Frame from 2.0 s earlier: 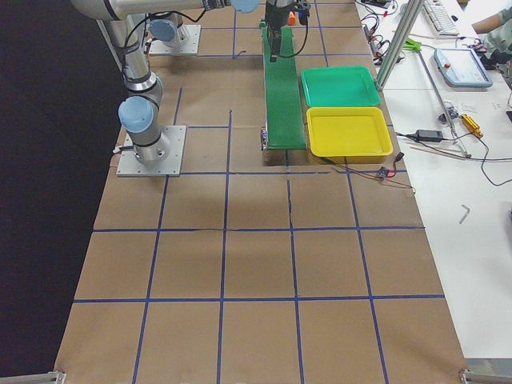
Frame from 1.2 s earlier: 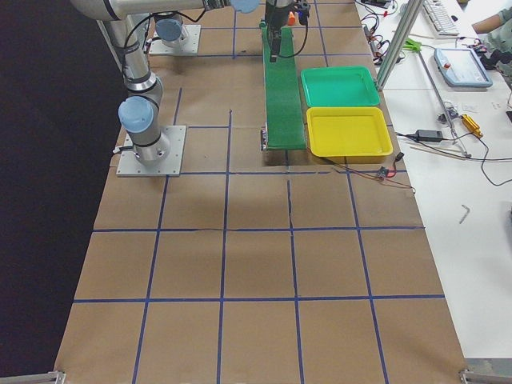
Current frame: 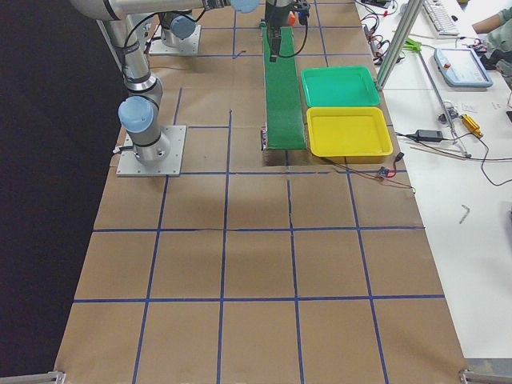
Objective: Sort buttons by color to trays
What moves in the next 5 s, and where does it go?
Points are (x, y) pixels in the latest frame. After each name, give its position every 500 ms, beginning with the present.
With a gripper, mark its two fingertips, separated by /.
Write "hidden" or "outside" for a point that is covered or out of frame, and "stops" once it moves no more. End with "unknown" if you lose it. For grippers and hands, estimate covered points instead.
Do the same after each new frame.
robot's left gripper: outside outside outside/(277, 3) (283, 4)/(278, 9) (282, 6)/(279, 10) (282, 5)/(279, 9) (282, 2)/(280, 5) outside/(278, 2) (280, 8)/(278, 12) (279, 16)/(278, 20) (278, 19)/(277, 24)
robot's right gripper: (272, 45)/(272, 61) (272, 45)/(272, 61) (272, 45)/(273, 61) (272, 45)/(273, 61) (272, 45)/(273, 61) (272, 45)/(273, 61) (271, 45)/(276, 60) (267, 47)/(280, 61) (259, 46)/(280, 55) (264, 55)/(287, 58) (258, 59)/(280, 62)

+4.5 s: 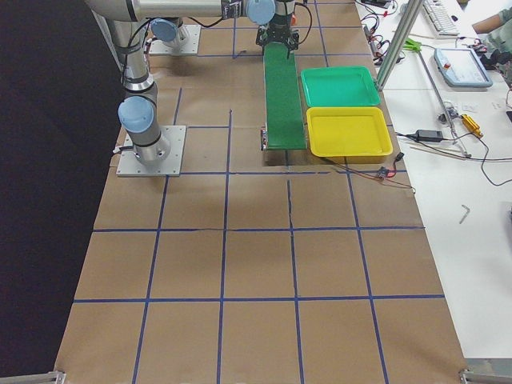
yellow push button with dark body: hidden hidden hidden hidden hidden hidden hidden hidden (279, 61) (280, 69) (281, 75)
robot's left gripper: (279, 16)/(278, 20) (278, 20)/(277, 24) (280, 24)/(279, 28) (281, 30)/(279, 35) (281, 30)/(278, 38) (284, 24)/(281, 35) (286, 8)/(284, 18) outside/(277, 5) outside/(272, 5) (284, 3)/(273, 6) (288, 11)/(275, 11)
robot's right gripper: (264, 55)/(286, 58) (258, 59)/(280, 62) (256, 60)/(278, 61) (257, 59)/(279, 60) (258, 59)/(279, 61) (258, 60)/(279, 61) (258, 60)/(279, 61) (258, 60)/(279, 61) (260, 61)/(281, 62) (266, 68)/(287, 69) (274, 73)/(293, 72)

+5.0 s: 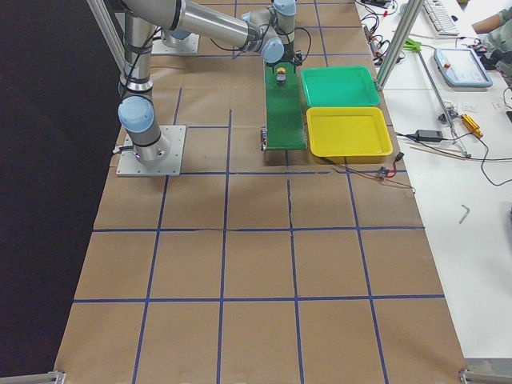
yellow push button with dark body: (281, 75) (281, 82) (282, 89) (288, 97) (303, 108) (319, 119) (326, 126) stops
orange cylinder: hidden hidden hidden (283, 13) (279, 20) (276, 27) (274, 36) (276, 44) (278, 51) (280, 58) (281, 64)
robot's left gripper: (288, 11)/(275, 12) (286, 18)/(273, 19) (284, 20)/(275, 20) (287, 15)/(279, 15) (286, 19)/(278, 19) (280, 33)/(271, 32) (282, 26)/(267, 26) (281, 13)/(265, 12) (274, 13)/(259, 9) (270, 22)/(256, 18) (269, 27)/(257, 23)
robot's right gripper: (274, 73)/(293, 72) (273, 81)/(292, 81) (273, 94)/(289, 96) (279, 100)/(288, 100) (294, 103)/(303, 101) (317, 120)/(326, 118) (322, 127)/(335, 124) (315, 108)/(337, 105) (286, 72)/(308, 73) (268, 60)/(290, 63) (266, 59)/(288, 62)

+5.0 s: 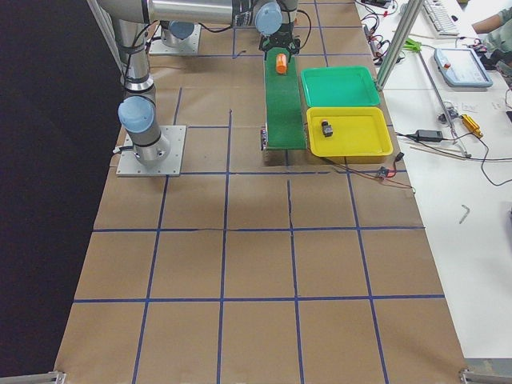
orange cylinder: (281, 64) (282, 71) (283, 78) (283, 85) (284, 93) (285, 101) (286, 109) (287, 118) (287, 127) (288, 146) (289, 170)
green push button: hidden hidden hidden hidden hidden hidden hidden hidden (278, 58) (279, 62) (279, 69)
robot's left gripper: (269, 27)/(257, 24) (267, 26)/(261, 24) (269, 17)/(263, 16) (276, 23)/(269, 23) (277, 33)/(270, 33) (282, 29)/(271, 29) (283, 13)/(268, 14) (278, 13)/(263, 10) (275, 16)/(261, 12) (276, 20)/(263, 16) (274, 21)/(270, 19)

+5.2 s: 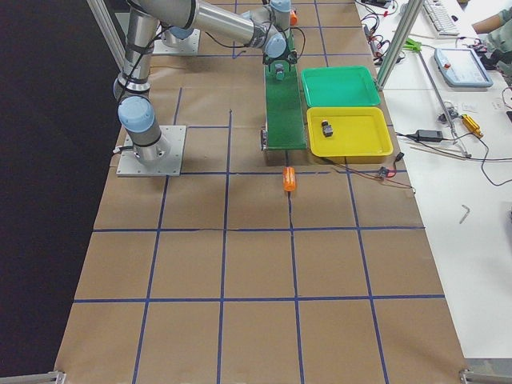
green push button: (279, 72) (284, 75) (289, 79) (300, 81) (323, 81) (326, 86) stops
yellow push button with blue-grey body: hidden hidden hidden hidden hidden hidden hidden (279, 57) (279, 63) (279, 70) (280, 77)
robot's left gripper: (275, 19)/(270, 18) (278, 18)/(272, 17) (280, 27)/(274, 27) (282, 32)/(272, 32) (293, 17)/(277, 18) (300, 7)/(286, 10) (301, 18)/(287, 21) (298, 22)/(287, 23) (296, 15)/(288, 16) (285, 31)/(276, 31) (281, 38)/(270, 37)
robot's right gripper: (270, 70)/(289, 70) (271, 82)/(288, 82) (280, 87)/(289, 87) (296, 86)/(305, 85) (319, 84)/(328, 82) (319, 84)/(329, 82) (306, 73)/(326, 71) (280, 63)/(301, 64) (270, 63)/(291, 65) (271, 66)/(291, 68) (270, 72)/(289, 73)

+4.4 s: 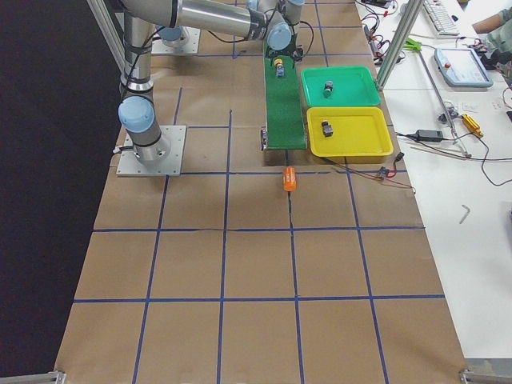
yellow push button with blue-grey body: (279, 68) (280, 75) (280, 82) (281, 89) (282, 97) (299, 98) (314, 104) (327, 114) (340, 124) (345, 128) (345, 128)
orange cylinder: hidden hidden hidden hidden hidden hidden hidden hidden (282, 83) (282, 87) (283, 95)
robot's left gripper: (289, 25)/(280, 25) (280, 38)/(271, 37) (286, 29)/(270, 29) (294, 15)/(278, 12) (296, 12)/(282, 6) (295, 13)/(281, 7) (293, 16)/(281, 11) (293, 17)/(283, 13) (291, 12)/(286, 10) (285, 12)/(278, 10) (281, 26)/(274, 25)
robot's right gripper: (272, 65)/(292, 67) (270, 70)/(289, 72) (268, 79)/(287, 79) (271, 90)/(287, 90) (277, 101)/(284, 100) (292, 104)/(299, 102) (322, 107)/(329, 105) (340, 125)/(347, 123) (335, 123)/(353, 118) (311, 102)/(332, 101) (272, 82)/(294, 84)

